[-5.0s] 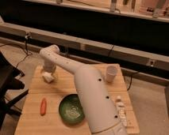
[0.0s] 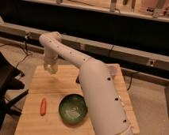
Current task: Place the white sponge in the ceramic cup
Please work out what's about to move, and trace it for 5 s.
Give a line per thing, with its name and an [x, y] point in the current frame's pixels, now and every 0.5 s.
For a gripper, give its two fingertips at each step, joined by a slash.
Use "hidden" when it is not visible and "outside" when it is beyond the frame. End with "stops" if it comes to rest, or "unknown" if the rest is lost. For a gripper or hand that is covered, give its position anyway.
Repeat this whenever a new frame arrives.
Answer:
white sponge: [52, 69] [53, 69] [54, 69] [55, 70] [56, 70] [57, 70] [58, 70] [59, 70] [60, 70] [61, 70] [63, 70]
robot's right gripper: [51, 72]/[50, 72] [53, 72]/[52, 72] [56, 71]/[55, 71] [57, 71]/[56, 71] [60, 71]/[59, 70] [64, 71]/[63, 70] [63, 71]/[62, 71] [63, 72]/[62, 71] [64, 72]/[63, 72] [63, 73]/[62, 72] [63, 74]/[62, 73]

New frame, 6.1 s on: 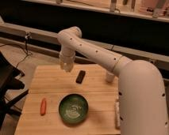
white sponge: [68, 68] [72, 67] [77, 66] [81, 65] [85, 65] [90, 64] [92, 64] [93, 64] [94, 62] [103, 61] [108, 62]
robot's right gripper: [67, 71]/[65, 70] [72, 70]/[71, 69] [76, 68]/[75, 67] [82, 67]/[81, 66] [89, 68]/[83, 64] [92, 70]/[82, 63] [93, 69]/[86, 64] [92, 66]/[91, 66] [93, 65]/[92, 64] [103, 64]/[102, 63] [106, 65]/[105, 64]

